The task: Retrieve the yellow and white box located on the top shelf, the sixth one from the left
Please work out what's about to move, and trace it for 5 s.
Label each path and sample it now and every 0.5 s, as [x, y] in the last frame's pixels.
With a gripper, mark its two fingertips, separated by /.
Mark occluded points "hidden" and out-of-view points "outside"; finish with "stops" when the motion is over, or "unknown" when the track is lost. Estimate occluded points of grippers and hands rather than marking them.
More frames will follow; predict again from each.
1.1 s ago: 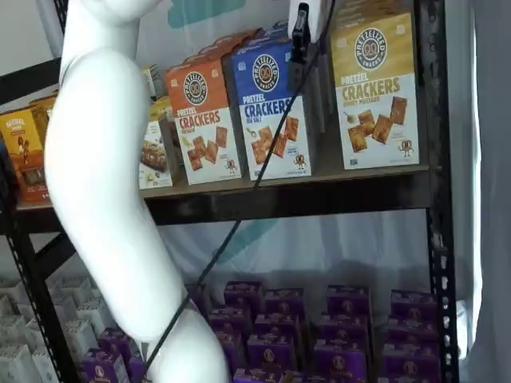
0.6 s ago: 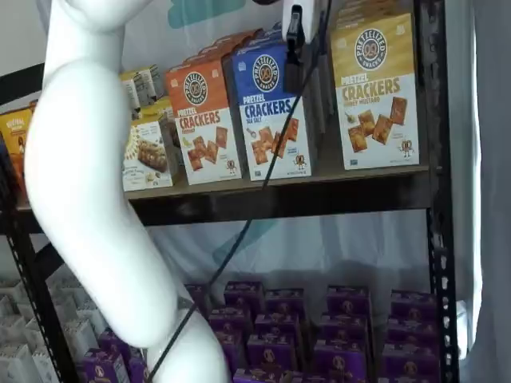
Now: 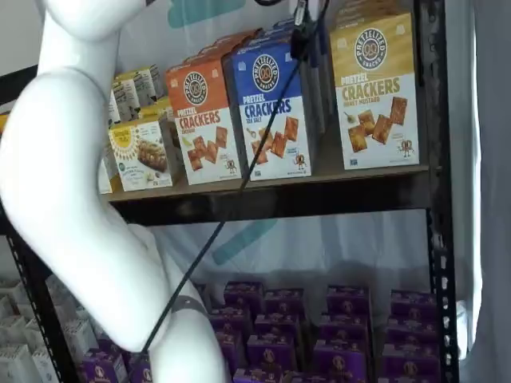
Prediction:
yellow and white pretzel cracker box: [375, 93] [375, 93] [375, 93] [375, 93] [375, 94] [375, 95] [374, 95] [372, 94] [368, 92] [364, 89] [343, 103]
gripper: [301, 56]/[313, 14] [334, 48]/[338, 4] [343, 51]/[345, 11] [351, 59]/[351, 24] [354, 57]/[355, 29] [356, 57]/[356, 34] [354, 59]/[355, 38] [354, 58]/[355, 39] [353, 57]/[354, 40] [345, 49]/[346, 31] [320, 59]/[324, 41]

